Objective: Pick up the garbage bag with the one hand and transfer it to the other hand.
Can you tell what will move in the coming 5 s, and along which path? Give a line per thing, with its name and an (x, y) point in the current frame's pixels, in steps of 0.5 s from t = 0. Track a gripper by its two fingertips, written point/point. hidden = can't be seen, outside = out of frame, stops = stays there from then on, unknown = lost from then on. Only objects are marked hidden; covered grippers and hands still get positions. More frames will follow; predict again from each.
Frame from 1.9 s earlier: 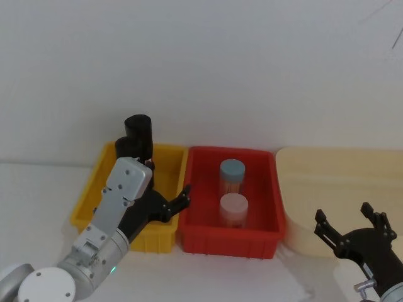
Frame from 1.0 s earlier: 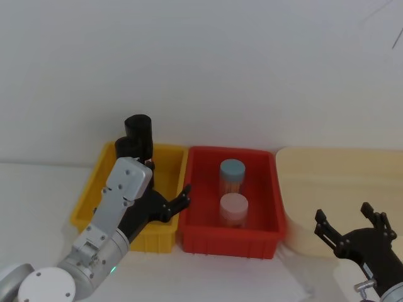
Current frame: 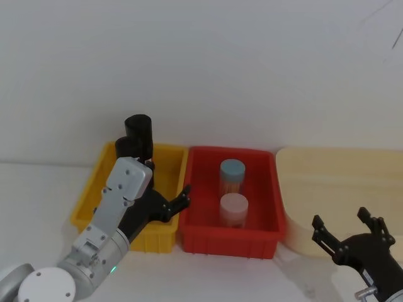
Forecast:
pink-lidded toothpick jar: (234, 214) (234, 214) (234, 214) (234, 214) (234, 214) (234, 214) (234, 214) (235, 212) (238, 202) (262, 159) (317, 130)
robot's right gripper: (315, 219)/(358, 210) (287, 223)/(329, 207) (247, 225)/(285, 202) (224, 222)/(258, 198) (220, 218)/(251, 194) (219, 213)/(250, 190) (218, 212)/(247, 190) (220, 209)/(242, 193) (223, 201)/(243, 186) (247, 152)/(270, 139) (302, 120)/(329, 110)

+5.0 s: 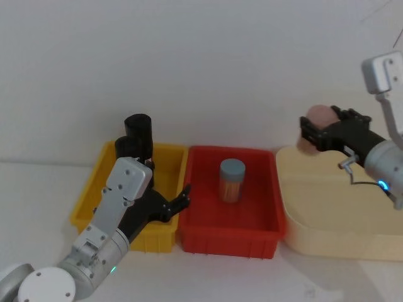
pink-lidded toothpick jar: (317, 130) (316, 165) (315, 201) (307, 212) stops
black garbage bag roll: (131, 177) (131, 177) (131, 177) (131, 177) (131, 177) (131, 177) (131, 177) (131, 177) (131, 177) (134, 176) (139, 175)
robot's left gripper: (153, 161)/(190, 184) (153, 161)/(190, 184) (153, 161)/(190, 184) (153, 161)/(190, 184) (154, 156)/(192, 180) (144, 159)/(182, 182) (107, 167)/(146, 186) (102, 163)/(140, 180) (119, 158)/(153, 173) (134, 160)/(158, 171) (141, 161)/(157, 168)
robot's right gripper: (302, 120)/(329, 110) (336, 146)/(364, 137) (335, 163)/(369, 151) (332, 169)/(372, 155) stops

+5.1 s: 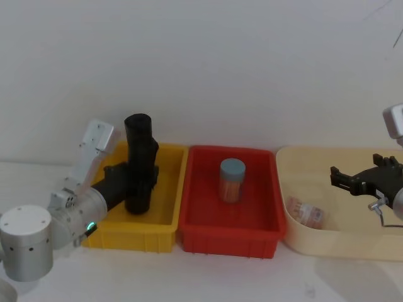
black garbage bag roll: (140, 174) (148, 141) (187, 122) (224, 117) (251, 128) (261, 132) (263, 133) stops
robot's left gripper: (143, 159)/(157, 165) (154, 119)/(168, 125) (184, 89)/(198, 96) (232, 103)/(245, 110) (261, 115)/(273, 123) (270, 118)/(282, 126) (272, 119)/(285, 127) stops
robot's right gripper: (333, 171)/(372, 157) (333, 171)/(372, 157) (333, 171)/(372, 157) (333, 171)/(372, 157) (332, 171)/(372, 157) (316, 168)/(354, 154) (283, 168)/(317, 153) (264, 174)/(295, 160) (259, 166)/(289, 154) (248, 161)/(278, 149) (239, 161)/(267, 148)

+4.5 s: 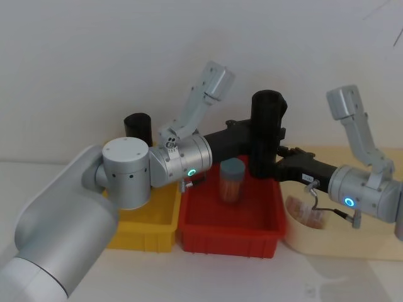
black garbage bag roll: (265, 134) (265, 134) (265, 134) (268, 134) (284, 131) (300, 128) (343, 140) (351, 178) (358, 179) (368, 186) (380, 198)
robot's left gripper: (273, 120)/(286, 128) (273, 120)/(285, 128) (273, 120)/(285, 128) (272, 119)/(288, 129) (266, 115)/(294, 134) stops
robot's right gripper: (248, 161)/(278, 149) (239, 161)/(267, 148) (241, 158)/(258, 151) (241, 157)/(256, 150) (248, 151)/(265, 145) (276, 149)/(294, 145) (318, 158)/(337, 155) (337, 169)/(370, 163) (343, 172)/(380, 165) (352, 177)/(390, 170) (380, 195)/outside

